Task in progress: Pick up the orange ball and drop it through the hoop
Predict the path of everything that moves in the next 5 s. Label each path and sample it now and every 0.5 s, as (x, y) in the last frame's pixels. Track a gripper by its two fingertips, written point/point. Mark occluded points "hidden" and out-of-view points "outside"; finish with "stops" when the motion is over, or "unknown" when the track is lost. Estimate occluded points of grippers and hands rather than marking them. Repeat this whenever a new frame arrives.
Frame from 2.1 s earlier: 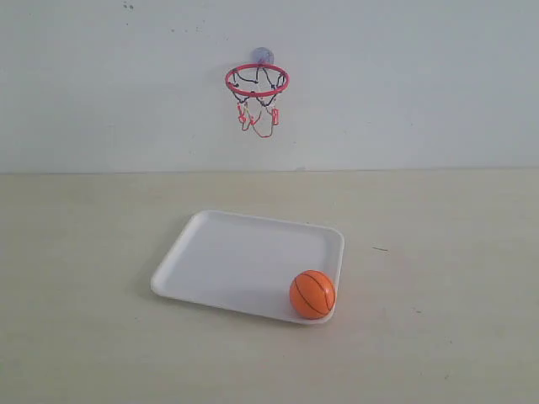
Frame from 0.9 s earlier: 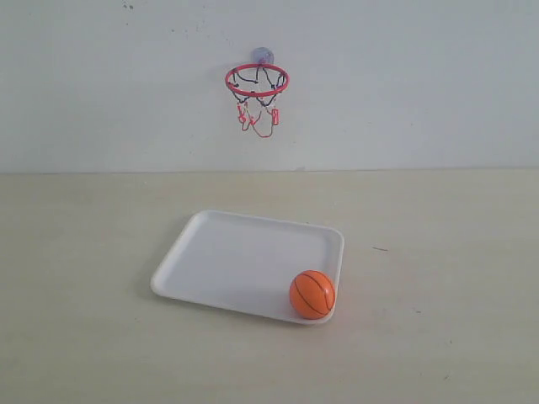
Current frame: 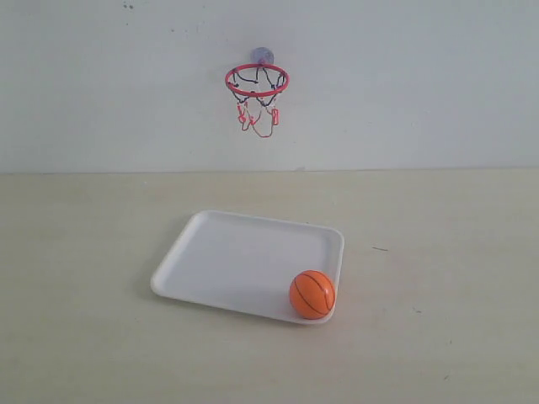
orange toy basketball: (312, 295) (312, 295) (312, 295) (312, 295) (312, 295) (312, 295) (313, 278) (319, 245) (378, 175) (406, 130) (335, 126)
robot's right gripper: outside outside outside (427, 284)/(428, 284) (286, 281)/(335, 261) (286, 294)/(334, 278) (286, 283)/(324, 273) (292, 248)/(330, 233) (350, 176)/(384, 148) (432, 134)/(476, 126) (316, 110)/(342, 116)

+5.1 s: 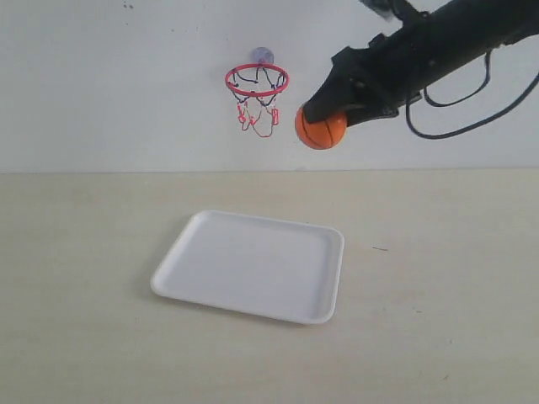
orange toy basketball: (321, 125) (315, 65) (278, 45) (268, 50) (264, 52) (262, 54) (261, 54) (255, 82) (243, 141) (239, 168) (244, 171)
robot's right gripper: (305, 117)/(331, 123) (298, 60)/(327, 62) (266, 42)/(292, 41) (256, 50)/(282, 46) (249, 55)/(276, 51) (250, 54)/(278, 50) (250, 52)/(278, 51) (248, 50)/(284, 51) (263, 48)/(280, 50) (299, 68)/(299, 68) (363, 89)/(363, 89)

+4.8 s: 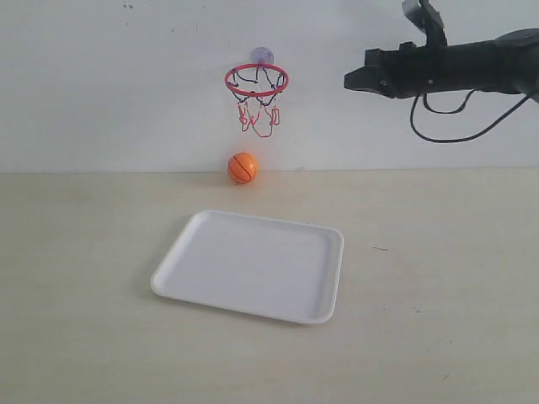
orange toy basketball: (243, 167) (245, 177) (245, 178) (245, 178) (245, 173) (248, 174) stops
robot's right gripper: (344, 81)/(344, 81) (399, 69)/(399, 69) (440, 170)/(440, 170) (463, 286)/(463, 286) (472, 260)/(472, 260) outside outside outside outside outside outside

